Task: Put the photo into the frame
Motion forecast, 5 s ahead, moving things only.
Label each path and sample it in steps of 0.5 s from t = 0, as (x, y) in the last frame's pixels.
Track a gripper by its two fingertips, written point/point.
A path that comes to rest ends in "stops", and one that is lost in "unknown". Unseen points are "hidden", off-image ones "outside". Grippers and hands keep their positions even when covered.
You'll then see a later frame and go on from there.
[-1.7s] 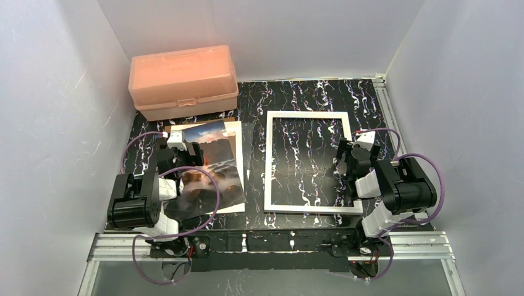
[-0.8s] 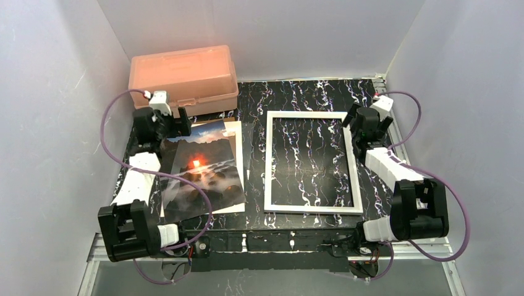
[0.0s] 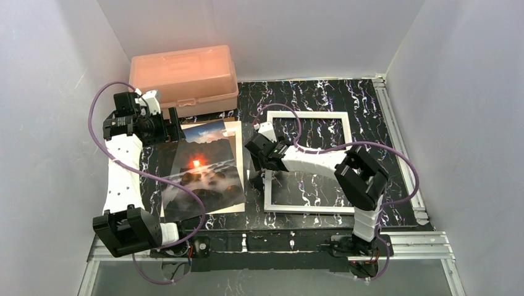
white picture frame: (310, 161) (307, 157) (304, 153) (293, 133) (284, 125) (291, 124) (302, 126) (311, 129) (312, 133) (312, 142) (309, 150)
robot's left gripper: (161, 141)/(185, 136) (161, 144)/(185, 140) (166, 144)/(189, 140) (180, 142)/(199, 136) (199, 142)/(218, 138) (203, 145)/(223, 143) (204, 144)/(225, 142) (202, 143)/(224, 142) (202, 146)/(223, 145) (200, 146)/(221, 147) (198, 147)/(220, 149)
robot's right gripper: (263, 162)/(282, 157) (265, 164)/(275, 162) (265, 158)/(270, 157) (265, 118)/(270, 119) (270, 100)/(273, 102) (295, 93)/(297, 96) (328, 95)/(329, 97) (330, 106)/(334, 114) (339, 121)/(344, 126) (341, 149)/(348, 153) (341, 165)/(351, 169)

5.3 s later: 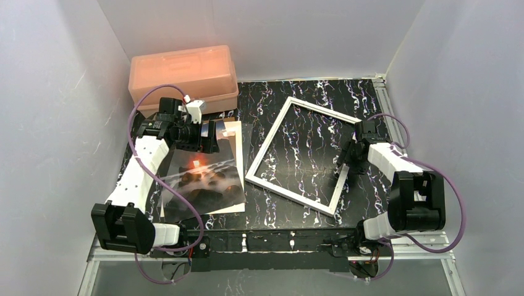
white picture frame: (308, 153) (308, 153) (305, 148) (301, 143) (304, 149) stops
robot's left gripper: (198, 147)/(219, 150) (209, 154)/(229, 159) (234, 166)/(246, 172) (248, 170)/(256, 176) (256, 187)/(262, 192) (226, 145)/(241, 156) (151, 158)/(168, 158) (155, 170)/(167, 171) (162, 172)/(167, 172) stops
robot's right gripper: (340, 166)/(354, 172) (343, 161)/(356, 167) (337, 139)/(348, 145) (334, 133)/(345, 138) (335, 136)/(346, 141) (334, 129)/(351, 136) (230, 152)/(248, 149) (238, 156)/(255, 155) (236, 149)/(252, 152) (232, 145)/(246, 151) (232, 147)/(243, 154)

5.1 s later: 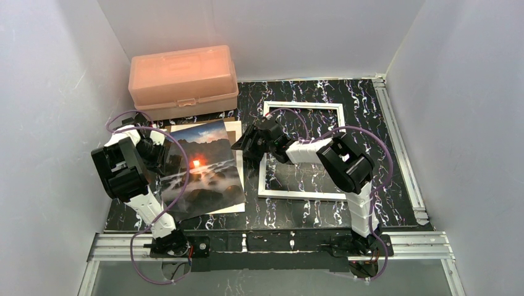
clear plastic sheet: (206, 165) (206, 165) (205, 164) (204, 162) (208, 151) (238, 133) (275, 123) (285, 127) (295, 130) (305, 129) (318, 127)
robot's left gripper: (162, 173)/(165, 173) (163, 172)/(165, 172) (164, 172)/(165, 172) (163, 170)/(168, 171) (152, 144)/(171, 145) (180, 149)/(197, 152) (188, 144)/(204, 148) (163, 139)/(183, 137) (163, 140)/(184, 138) (185, 131)/(206, 132) (231, 142)/(250, 147)
robot's right gripper: (232, 147)/(243, 154) (229, 143)/(238, 150) (230, 153)/(238, 158) (233, 151)/(233, 151) (234, 132)/(234, 132) (272, 104)/(272, 104) (276, 89)/(276, 89) (283, 96)/(283, 96) (290, 94)/(290, 94) (315, 97)/(315, 97) (332, 86)/(332, 86)

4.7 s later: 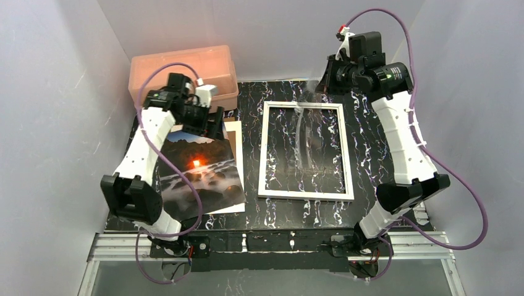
white picture frame: (305, 150) (305, 150) (305, 150) (305, 151) (303, 155) (301, 161) stops
clear plastic sheet: (309, 125) (324, 128) (323, 129) (321, 130) (318, 131) (311, 131) (297, 129) (284, 129) (290, 147) (296, 153) (298, 153)
robot's left gripper: (203, 135)/(224, 139) (244, 148)/(263, 155) (255, 156)/(270, 164) (260, 159)/(267, 163) (258, 160)/(264, 164) (252, 166)/(260, 170) (231, 132)/(247, 135) (181, 126)/(206, 129) (180, 140)/(204, 144) (185, 146)/(208, 148) (187, 146)/(209, 149)
robot's right gripper: (317, 89)/(317, 89) (339, 85)/(339, 85) (337, 89)/(337, 89) (337, 88)/(337, 88) (330, 93)/(330, 93) (325, 99)/(325, 99) (312, 96)/(312, 96) (294, 87)/(294, 87) (302, 121)/(302, 121) (311, 127)/(311, 127) (314, 132)/(314, 132)

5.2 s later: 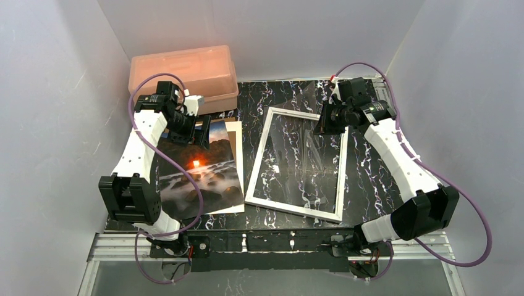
clear plastic sheet: (298, 154) (300, 155) (300, 155) (300, 156) (300, 156) (301, 157) (301, 158) (300, 155) (299, 144) (296, 137) (293, 136)
robot's left gripper: (187, 145)/(209, 148) (190, 151)/(211, 153) (193, 155)/(214, 157) (204, 156)/(225, 161) (205, 158)/(225, 162) (210, 158)/(229, 163) (226, 161)/(242, 166) (241, 166)/(249, 169) stops
robot's right gripper: (314, 132)/(314, 132) (317, 135)/(317, 135) (318, 139)/(318, 139) (320, 138)/(320, 138) (319, 141)/(319, 141) (321, 142)/(321, 142) (323, 145)/(323, 145) (317, 134)/(317, 134) (315, 115)/(315, 115) (311, 109)/(311, 109) (307, 108)/(307, 108)

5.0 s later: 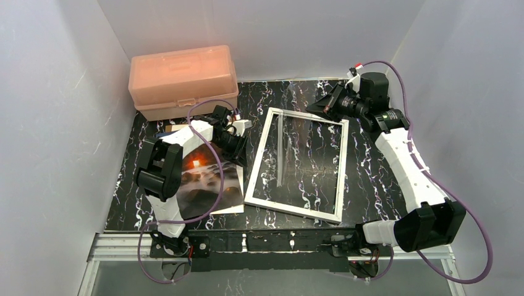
clear plastic sheet: (293, 136) (288, 134) (285, 133) (284, 135) (285, 136) (286, 140) (288, 146) (289, 145) (289, 145) (286, 147) (284, 149)
robot's right gripper: (307, 108)/(307, 108) (298, 106)/(298, 106) (294, 104)/(294, 104) (294, 105)/(294, 105) (293, 107)/(293, 107) (293, 112)/(293, 112) (298, 116)/(298, 116) (299, 115)/(299, 115) (297, 116)/(297, 116) (292, 117)/(292, 117) (290, 119)/(290, 119)

